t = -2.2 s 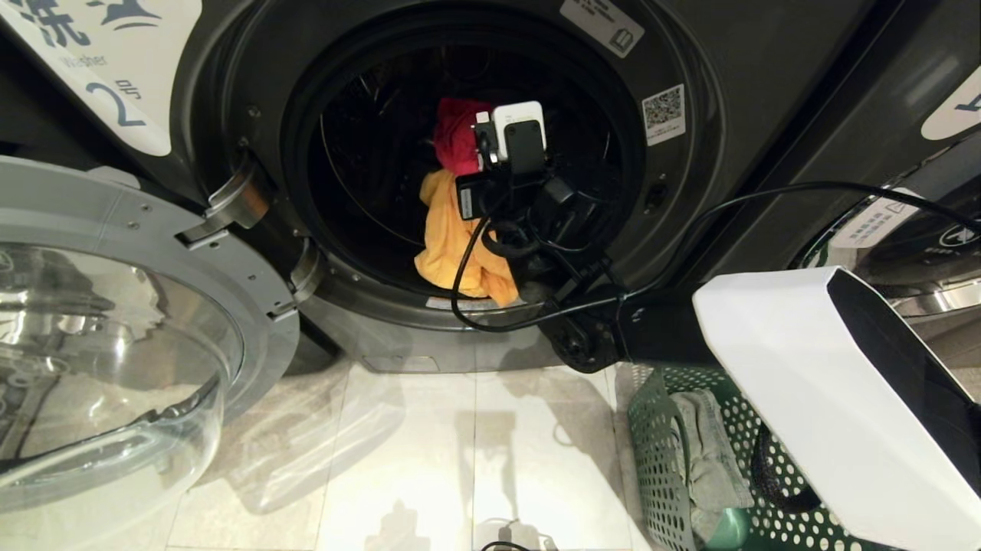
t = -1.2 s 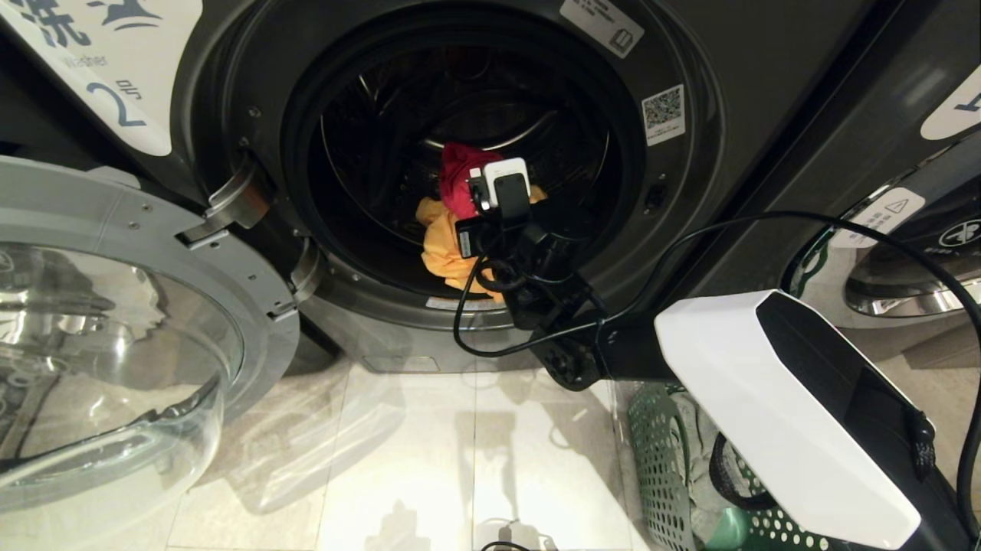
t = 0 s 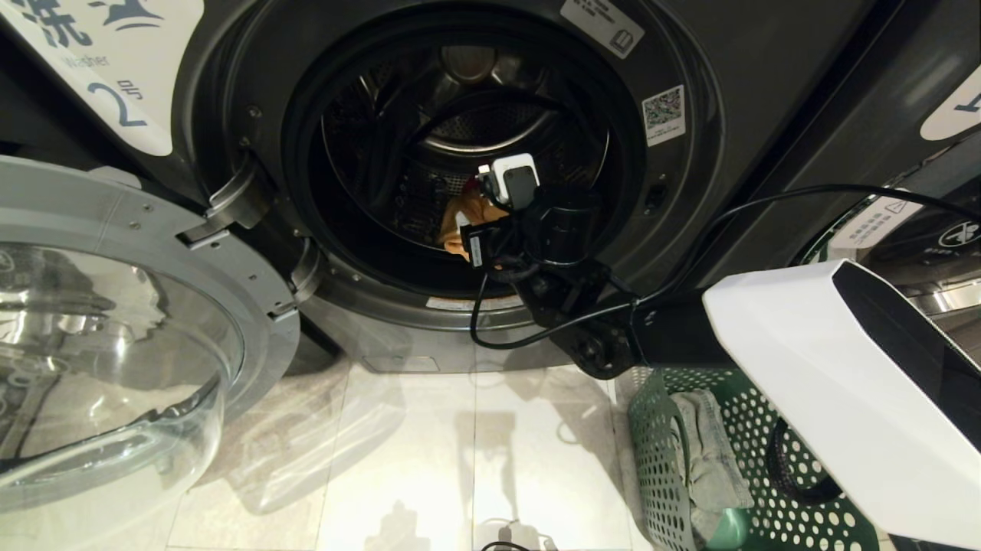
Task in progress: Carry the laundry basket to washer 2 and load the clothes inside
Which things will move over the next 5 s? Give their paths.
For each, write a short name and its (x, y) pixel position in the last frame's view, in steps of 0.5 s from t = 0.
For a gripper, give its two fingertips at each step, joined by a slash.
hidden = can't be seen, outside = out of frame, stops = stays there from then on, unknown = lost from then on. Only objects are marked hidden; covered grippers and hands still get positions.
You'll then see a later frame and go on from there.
robot's right gripper: (461, 212)/(521, 200) (501, 307)/(565, 275) (634, 422)/(705, 375) (772, 445)/(875, 445) (771, 460)/(866, 477) (729, 454)/(802, 465) (729, 472)/(788, 476) (705, 468)/(750, 461) (678, 461)/(717, 453) (663, 471)/(701, 461) (660, 474)/(698, 465)

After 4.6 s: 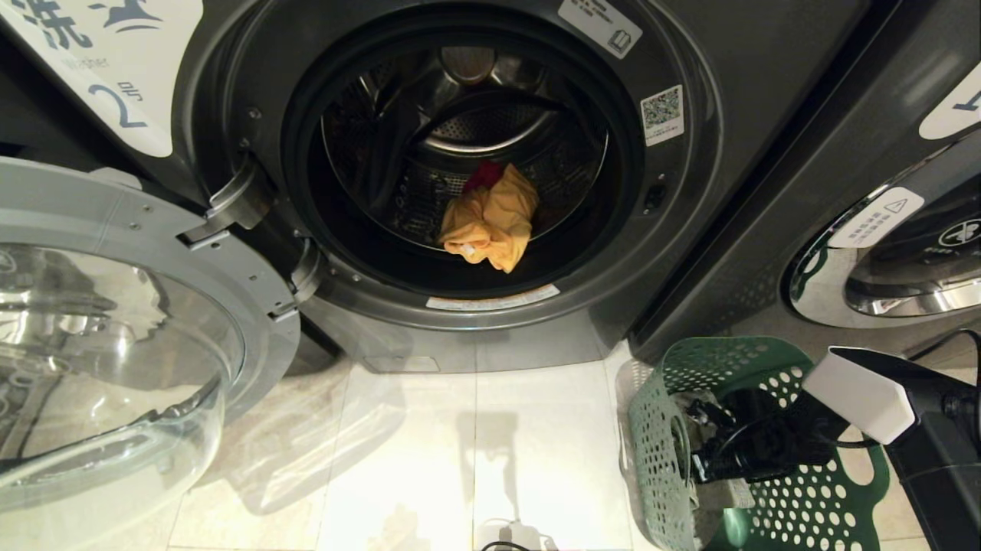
grey denim shorts: (708, 459) (708, 459) (708, 459) (710, 456) (730, 444) (710, 416) (653, 379) (592, 319) (545, 247) (527, 229) (530, 247)
robot's right gripper: (662, 472)/(700, 462) (660, 474)/(697, 465) (672, 461)/(679, 460) (692, 463)/(696, 463) (746, 415)/(751, 415) (724, 391)/(728, 386) (649, 359)/(653, 351) (571, 230)/(578, 225) (546, 118)/(555, 117) (519, 113)/(529, 113) (490, 159)/(498, 158)

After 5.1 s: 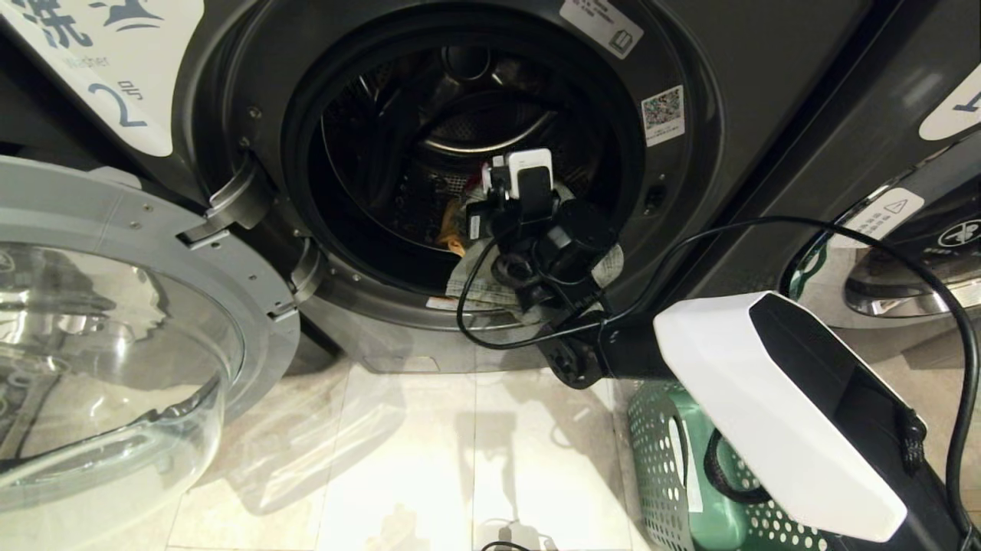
yellow garment: (489, 219) (489, 219) (489, 219) (489, 219) (489, 219) (491, 218) (503, 216) (504, 216) (504, 216) (504, 212) (503, 199)
red garment: (484, 181) (484, 181) (484, 181) (484, 181) (484, 181) (487, 181) (500, 181) (501, 181) (501, 181) (501, 175) (501, 159)
grey denim shorts: (530, 249) (530, 256) (530, 256) (531, 255) (532, 254) (536, 255) (554, 257) (556, 257) (556, 257) (557, 254) (562, 247)
robot's right gripper: (488, 167)/(496, 166) (498, 210)/(505, 209) (499, 202)/(506, 202) (508, 192)/(516, 192) stops

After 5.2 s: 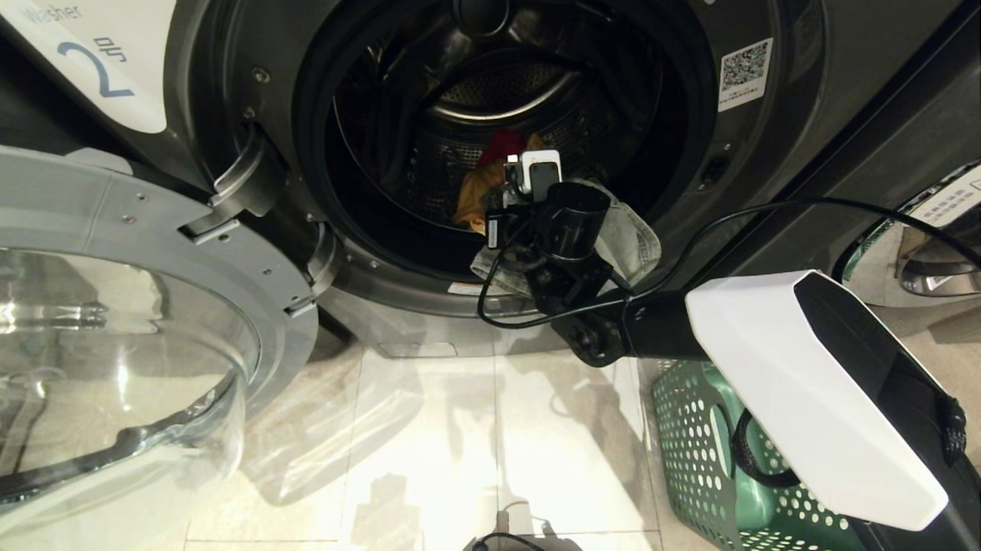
yellow garment: (503, 193) (503, 193) (503, 193) (503, 193) (503, 193) (503, 193) (503, 193) (503, 193) (547, 187) (606, 183) (640, 189)
red garment: (501, 152) (501, 152) (501, 152) (501, 152) (501, 152) (501, 152) (501, 152) (501, 152) (544, 147) (602, 145) (633, 152)
grey denim shorts: (564, 243) (564, 240) (565, 239) (566, 238) (566, 237) (566, 237) (566, 237) (566, 237) (588, 233) (615, 230) (626, 235)
robot's right gripper: (509, 193)/(516, 193) (508, 174)/(515, 174) (510, 154)/(518, 154) (504, 152)/(512, 152) (504, 156)/(512, 156) (503, 158)/(511, 157) (504, 158)/(512, 157) (505, 157)/(513, 156) (507, 157)/(514, 156) (521, 155)/(528, 155) (541, 152)/(548, 152)

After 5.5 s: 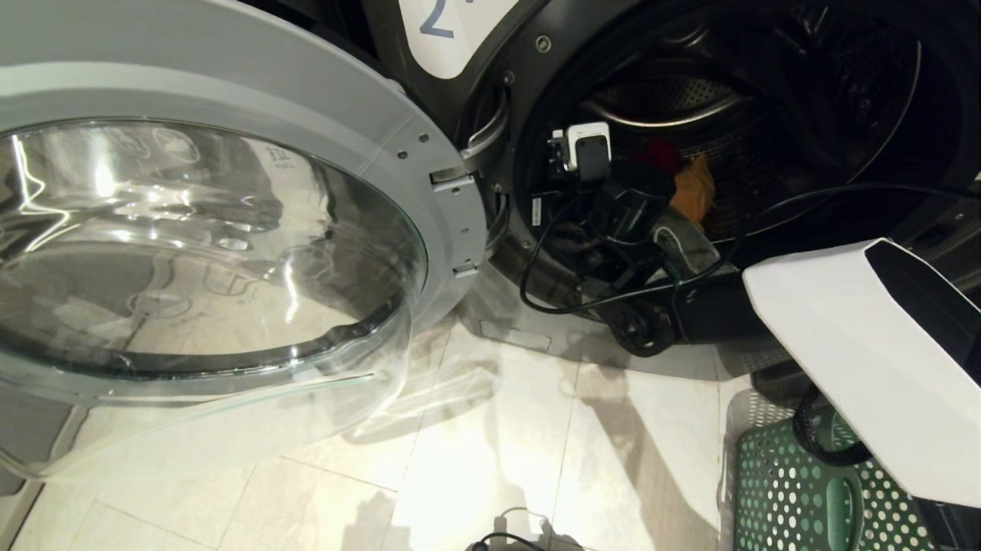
yellow garment: (671, 194) (667, 194) (663, 194) (658, 194) (639, 188) (636, 187) hidden hidden hidden hidden hidden
grey denim shorts: (636, 239) (644, 240) (652, 242) (660, 243) (668, 234) (657, 205) (648, 201) (640, 199) (631, 195) (627, 191) (624, 188)
robot's right gripper: (553, 165)/(561, 165) (572, 169)/(580, 168) (607, 161)/(615, 160) (622, 141)/(630, 142) (676, 82)/(684, 83) (705, 35)/(714, 36) (714, 16)/(724, 18) (663, 93)/(672, 93) (642, 101)/(685, 102) (614, 114)/(673, 122) (598, 129)/(666, 133)

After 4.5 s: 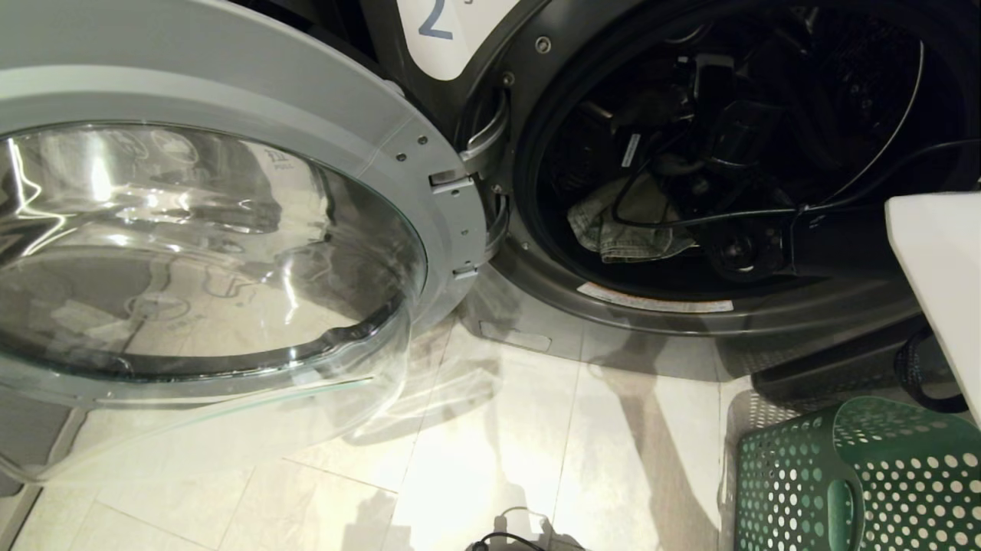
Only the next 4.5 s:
robot's right gripper: (615, 116)/(673, 122) (601, 120)/(669, 125) (590, 217)/(650, 214) (616, 238)/(620, 238) (610, 248)/(612, 247) (620, 258)/(622, 258) (613, 252)/(615, 252) (622, 204)/(624, 204) (647, 160)/(649, 161) (651, 187)/(654, 188)

